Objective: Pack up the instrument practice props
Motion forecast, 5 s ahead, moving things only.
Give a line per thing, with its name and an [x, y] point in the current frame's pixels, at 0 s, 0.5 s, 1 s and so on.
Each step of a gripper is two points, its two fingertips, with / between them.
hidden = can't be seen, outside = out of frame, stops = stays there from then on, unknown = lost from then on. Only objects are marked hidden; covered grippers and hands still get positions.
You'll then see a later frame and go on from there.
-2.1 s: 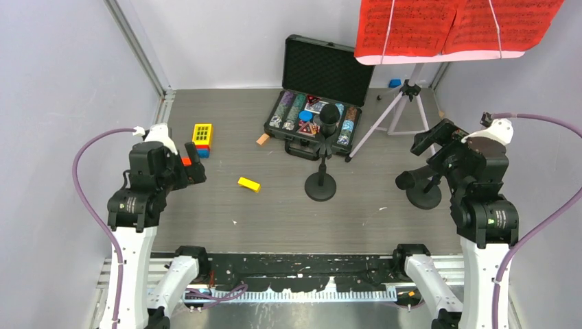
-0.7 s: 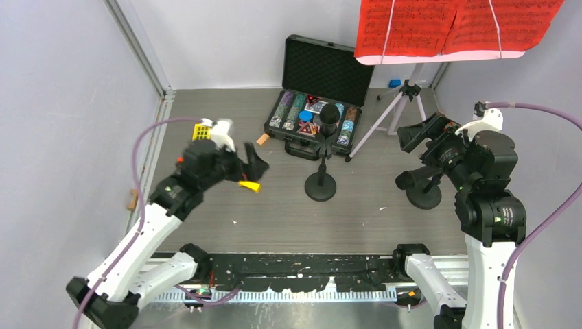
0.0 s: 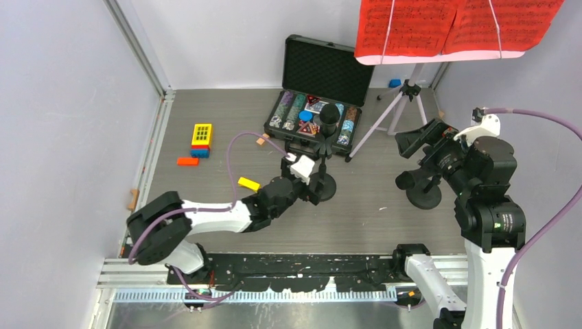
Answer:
black microphone on round-base stand: [323, 153] [323, 153] [323, 153] [323, 153] [323, 153] [310, 152] [272, 139] [243, 121] [230, 109] stops
robot's left gripper: [303, 167]/[326, 182] [315, 160]/[336, 173] [317, 159]/[335, 169] [319, 159]/[333, 166] [325, 159]/[333, 164] [315, 160]/[321, 164] [269, 147]/[275, 149] [239, 129]/[245, 129] [227, 118]/[233, 117] [220, 123]/[241, 122] [208, 128]/[235, 125]

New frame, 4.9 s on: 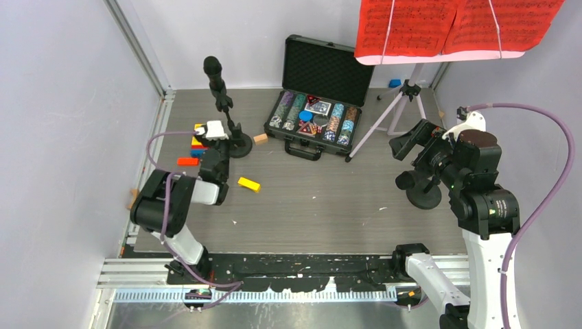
tripod music stand with red sheet music: [446, 38] [446, 38] [446, 38] [446, 38] [446, 38] [446, 38] [446, 39] [445, 43] [444, 51] [443, 61] [441, 70]
robot's left gripper: [212, 125]/[238, 123] [220, 143]/[249, 142] [287, 168]/[312, 180] [342, 116]/[361, 132] [373, 108]/[387, 125] [374, 119]/[386, 130] [379, 128]/[381, 130] [375, 134]/[377, 137] [372, 145]/[374, 148] [367, 157]/[369, 160] [361, 168]/[364, 171]
robot's right gripper: [393, 142]/[420, 153] [399, 139]/[426, 151] [426, 135]/[453, 150] [428, 144]/[456, 159] [426, 147]/[455, 161] [425, 147]/[453, 161] [423, 149]/[452, 162] [423, 150]/[451, 163] stops

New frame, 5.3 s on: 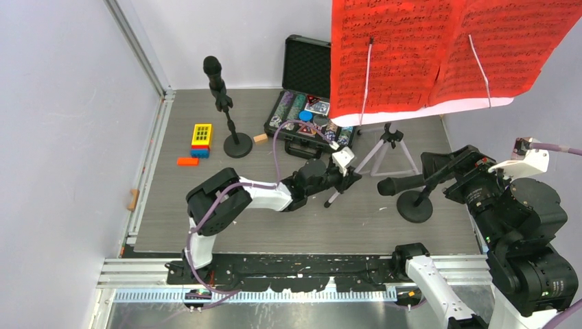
black microphone on round-base stand: [412, 196] [406, 203] [404, 204] [404, 205] [401, 208] [393, 212] [387, 214] stops
tripod music stand with red sheet music: [439, 75] [431, 83] [436, 89] [443, 97] [441, 103] [429, 106] [415, 107] [425, 109] [430, 109] stops
robot's left gripper: [358, 174]/[361, 177] [350, 181]/[353, 185] [352, 189]/[355, 192] [357, 199]/[360, 202] [351, 203]/[354, 207] [341, 206]/[345, 209] [333, 205]/[337, 208] [338, 204]/[342, 208] stops
robot's right gripper: [425, 153]/[455, 167] [424, 154]/[454, 167] [422, 154]/[451, 167] [421, 155]/[450, 168] [421, 157]/[450, 170] [418, 159]/[447, 172] [413, 159]/[441, 169] [391, 182]/[416, 188] [381, 178]/[405, 181] [375, 168]/[398, 172] [373, 163]/[390, 168]

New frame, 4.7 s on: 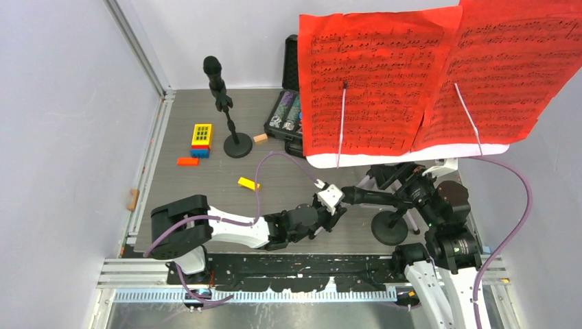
black microphone on round-base stand: [387, 214] [387, 214] [379, 213] [378, 213] [374, 215] [370, 216] [367, 216] stops
tripod music stand with red sheet music: [433, 109] [434, 107] [418, 105] [417, 107] [409, 110] [402, 112] [399, 114] [397, 116] [396, 118] stops
robot's left gripper: [341, 205]/[345, 209] [342, 204]/[345, 208] [334, 205]/[338, 209] [333, 210]/[337, 213] [330, 218]/[334, 221] [321, 223]/[324, 225] [313, 224]/[316, 226] [313, 224]/[316, 227] [310, 226]/[313, 228] stops
robot's right gripper: [374, 165]/[395, 170] [373, 162]/[386, 164] [362, 161]/[373, 161] [361, 165]/[372, 164] [360, 170]/[370, 167] [348, 167]/[358, 164] [343, 168]/[352, 165] [348, 171]/[359, 168] [348, 173]/[365, 169] [345, 174]/[362, 169] [357, 172]/[374, 167]

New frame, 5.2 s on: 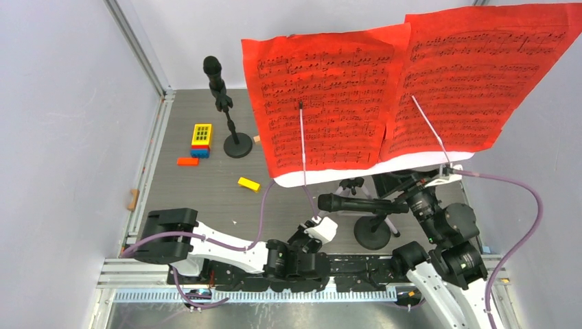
tripod music stand with red sheet music: [395, 123] [394, 122] [394, 122] [390, 121] [392, 124] [393, 123] [377, 118] [352, 115] [361, 123] [322, 119] [314, 120]
robot's left gripper: [307, 226]/[310, 229] [307, 226]/[310, 229] [307, 226]/[311, 229] [307, 226]/[310, 229] [308, 226]/[311, 229] [306, 225]/[309, 228] [297, 225]/[300, 227] [293, 226]/[296, 228] [293, 236]/[296, 238] [286, 237]/[290, 239] [283, 239]/[287, 242]
robot's right gripper: [372, 167]/[390, 165] [381, 181]/[398, 176] [366, 186]/[383, 172] [357, 174]/[371, 160] [351, 168]/[361, 158] [349, 162]/[350, 160] [339, 161]/[342, 157] [329, 161]/[332, 156] [332, 170]/[335, 164] [315, 167]/[317, 161] [314, 170]/[316, 165]

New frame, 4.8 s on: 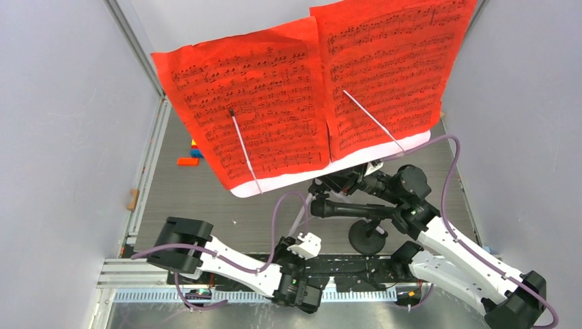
tripod music stand with red sheet music: [316, 119] [312, 121] [316, 123] [330, 121] [340, 120] [344, 120] [348, 121] [360, 125] [366, 126] stops
robot's left gripper: [284, 238]/[288, 241] [281, 241]/[286, 243] [281, 240]/[286, 243] [278, 245]/[296, 258] [277, 251]/[299, 272] [273, 240]/[294, 263] [260, 203]/[285, 221] [281, 172]/[303, 189] [305, 169]/[322, 193] [316, 157]/[332, 182] [335, 159]/[345, 178]
robot's right gripper: [313, 169]/[316, 163] [310, 170]/[312, 165] [308, 170]/[310, 164] [320, 168]/[322, 163] [321, 168]/[324, 163] [323, 169]/[326, 164] [324, 169]/[327, 164] [325, 169]/[328, 164] [327, 179]/[342, 160] [348, 182]/[366, 163] [364, 179]/[385, 171]

